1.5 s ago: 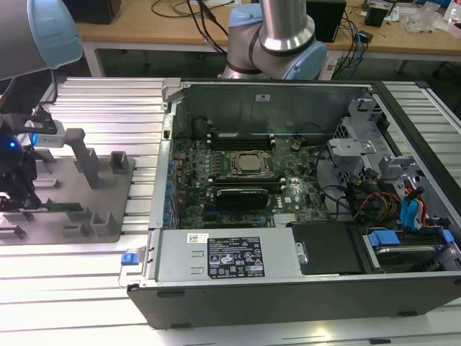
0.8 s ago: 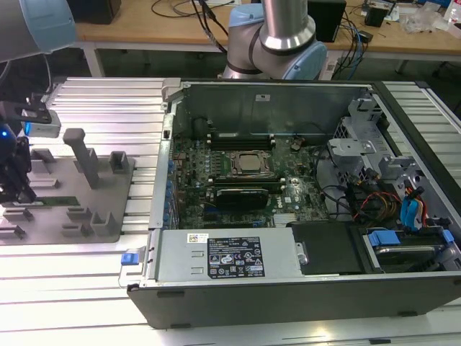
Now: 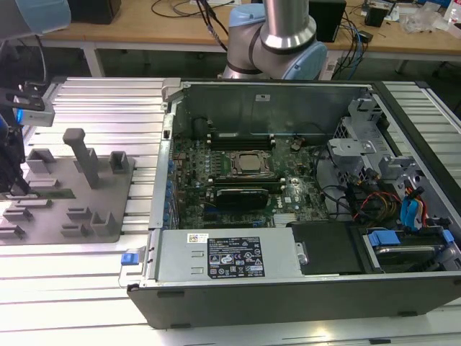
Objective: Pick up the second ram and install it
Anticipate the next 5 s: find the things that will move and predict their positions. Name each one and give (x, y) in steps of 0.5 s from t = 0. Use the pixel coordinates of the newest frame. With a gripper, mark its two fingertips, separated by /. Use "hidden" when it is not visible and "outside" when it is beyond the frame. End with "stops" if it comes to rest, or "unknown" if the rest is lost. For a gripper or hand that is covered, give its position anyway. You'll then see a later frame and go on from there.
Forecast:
green RAM stick: (32, 195) (28, 187) (23, 180) (18, 172) (13, 165) (8, 160) (2, 149) (1, 140) (0, 131) (0, 122) (0, 113)
gripper: (9, 208)/(9, 208) (5, 202)/(5, 202) outside outside outside outside outside outside outside outside outside

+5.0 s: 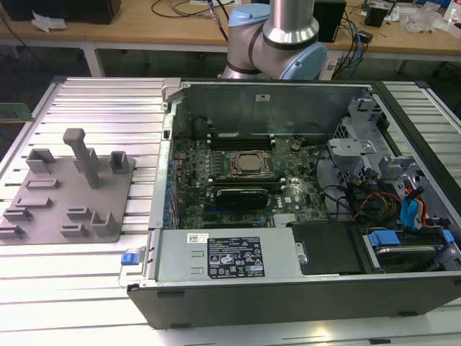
green RAM stick: (0, 113) (2, 113) (3, 113) (5, 113) (8, 112) (19, 112) (30, 112) (47, 112) (65, 112) (82, 113) (97, 113)
gripper: outside outside outside outside outside outside (7, 126)/(7, 126) (26, 126)/(26, 126) (45, 126)/(45, 126) (62, 126)/(62, 126) (77, 126)/(77, 126)

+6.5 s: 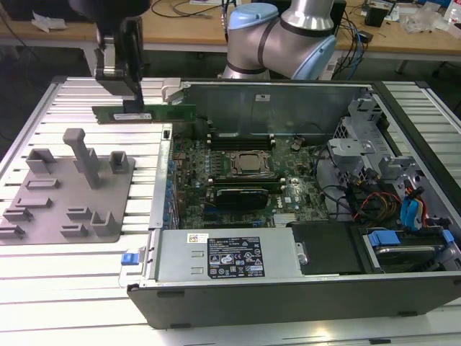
green RAM stick: (145, 114) (169, 116) (194, 118) (218, 120) (243, 123) (246, 127) (250, 132) (252, 135) stops
gripper: (128, 128)/(128, 128) (149, 128)/(149, 128) (180, 130)/(180, 130) (203, 130)/(203, 130) (224, 133)/(224, 133) (238, 143)/(238, 143) (239, 146)/(239, 146) stops

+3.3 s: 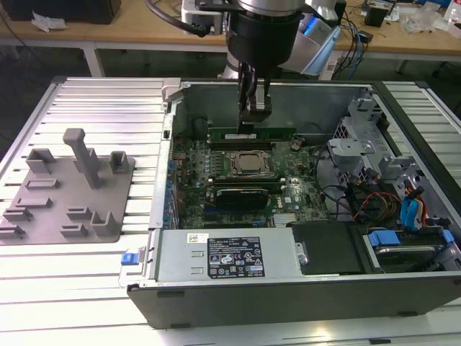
green RAM stick: (252, 135) (251, 135) (250, 134) (249, 134) (249, 138) (250, 143) (250, 147) (250, 151) stops
gripper: (238, 147)/(238, 147) (239, 147)/(239, 147) (238, 146)/(238, 146) (236, 144)/(236, 144) (236, 151)/(236, 151) (238, 156)/(238, 156) (237, 161)/(237, 161) stops

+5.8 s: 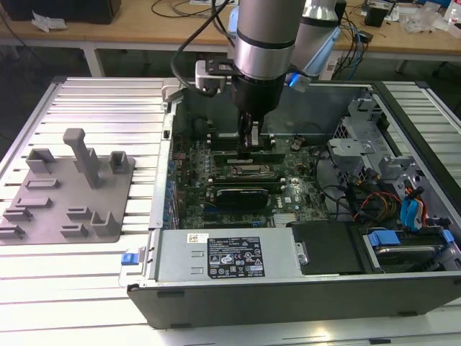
green RAM stick: (249, 159) (249, 164) (248, 168) (248, 170) (248, 172) (248, 174) stops
gripper: (236, 170)/(236, 170) (236, 175)/(236, 175) (236, 179)/(236, 179) (235, 182)/(235, 182) (236, 183)/(236, 183) stops

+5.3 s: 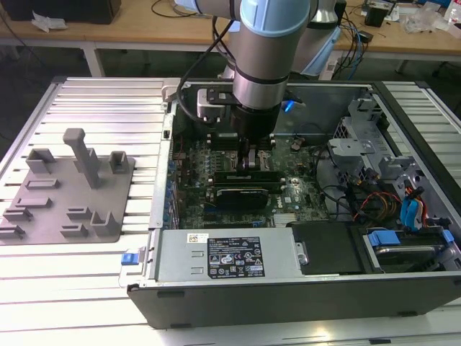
gripper: (235, 186)/(235, 186) (235, 187)/(235, 187) (235, 187)/(235, 187) (235, 189)/(235, 189) (235, 189)/(235, 189) (234, 189)/(235, 191) (235, 185)/(235, 188) (236, 181)/(236, 184) (244, 181)/(244, 184) stops

